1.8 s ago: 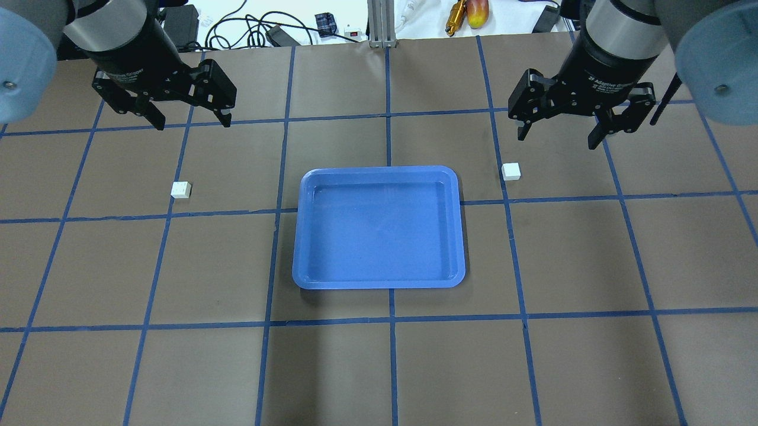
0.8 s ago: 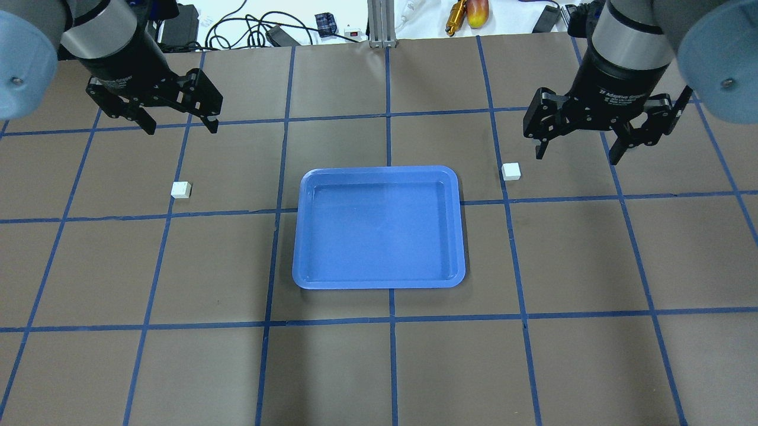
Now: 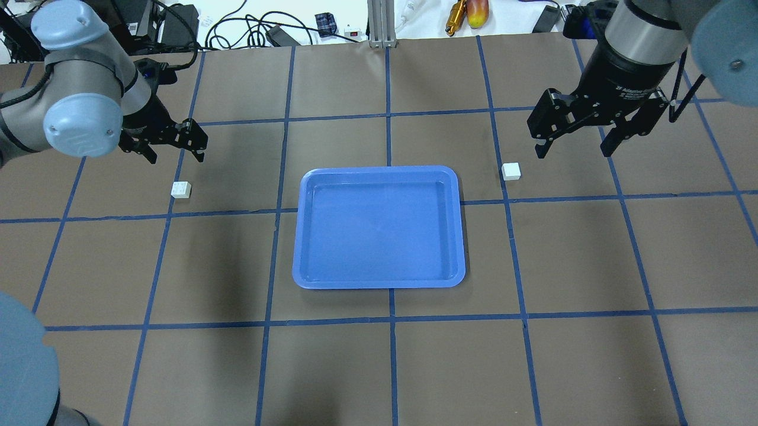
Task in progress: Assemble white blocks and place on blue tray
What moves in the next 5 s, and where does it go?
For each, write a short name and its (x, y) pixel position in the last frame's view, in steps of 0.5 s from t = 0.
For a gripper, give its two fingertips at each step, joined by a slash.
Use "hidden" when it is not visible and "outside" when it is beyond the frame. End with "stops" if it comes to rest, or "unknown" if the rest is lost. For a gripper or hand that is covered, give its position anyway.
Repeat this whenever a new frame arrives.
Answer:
white block: (181, 189) (181, 189) (181, 189) (180, 189) (178, 188) (202, 176) (273, 173) (351, 200) (367, 216) (371, 223) (374, 227)
robot's left gripper: (157, 163)/(200, 161) (147, 176)/(187, 175) (152, 182)/(189, 183) (162, 189)/(189, 189) (170, 190)/(184, 190) (195, 173)/(210, 173) (272, 171)/(288, 170) (348, 200)/(364, 198) (362, 219)/(378, 217) (366, 226)/(381, 224) (371, 231)/(387, 230)
robot's right gripper: (543, 154)/(602, 152) (565, 141)/(611, 131) (559, 144)/(591, 123) (559, 155)/(577, 126) (553, 163)/(563, 132) (546, 173)/(549, 143) (539, 175)/(536, 143) (525, 174)/(522, 141) (521, 180)/(516, 147) (519, 182)/(514, 151) (516, 185)/(512, 158)

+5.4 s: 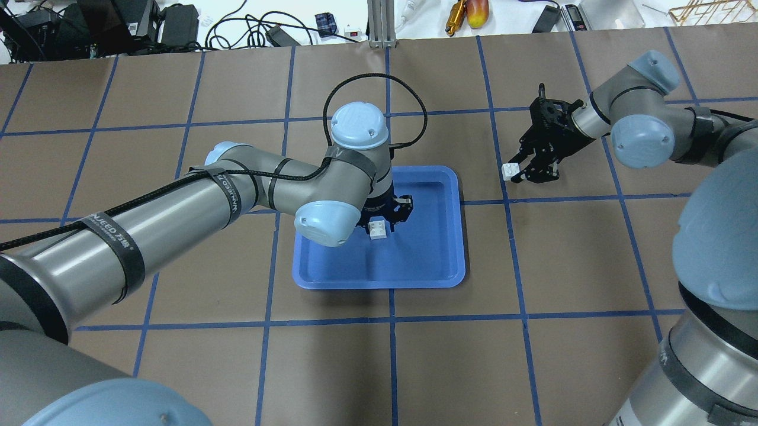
white block: (510, 172) (513, 166) (510, 158) (463, 169) (428, 198) (408, 217) (400, 225) (397, 228) (395, 231) stops
robot's left gripper: (370, 231)/(390, 228) (364, 222)/(394, 218) (342, 213)/(364, 208) (358, 217)/(359, 217) (354, 225)/(354, 225) (357, 228)/(357, 228) stops
robot's right gripper: (514, 181)/(511, 164) (514, 176)/(512, 163) (499, 165)/(498, 151) (450, 187)/(449, 173) (426, 210)/(425, 196) (412, 227)/(411, 212) (402, 235)/(401, 220) (400, 237)/(400, 223) (398, 241)/(398, 226) stops

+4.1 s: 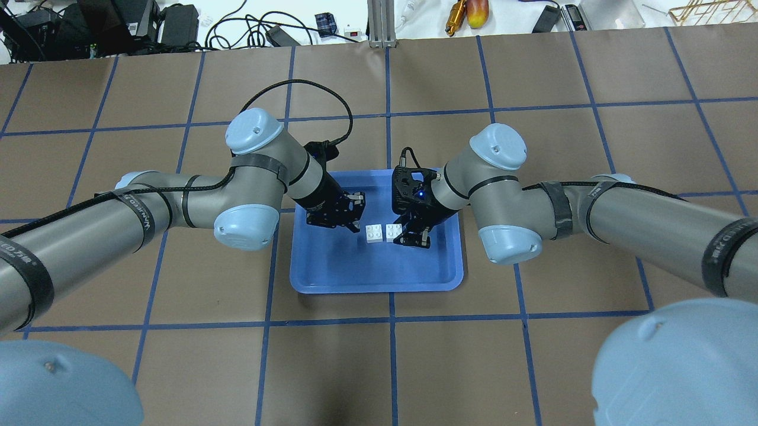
robot's left gripper: (358, 229)/(358, 229) (358, 229)/(358, 229) (358, 229)/(358, 229) (358, 230)/(358, 230) (360, 232)/(360, 232) (365, 233)/(365, 233) (363, 228)/(364, 228) (340, 193)/(341, 192) (285, 161)/(286, 161) (209, 131)/(210, 131) (169, 127)/(178, 128)
robot's right gripper: (397, 242)/(397, 227) (394, 241)/(394, 226) (391, 242)/(391, 228) (390, 247)/(391, 223) (392, 243)/(400, 207) (414, 218)/(435, 186) (465, 163)/(502, 145) (513, 134)/(567, 129) (526, 139)/(589, 143) (541, 149)/(607, 155) (543, 146)/(609, 153)

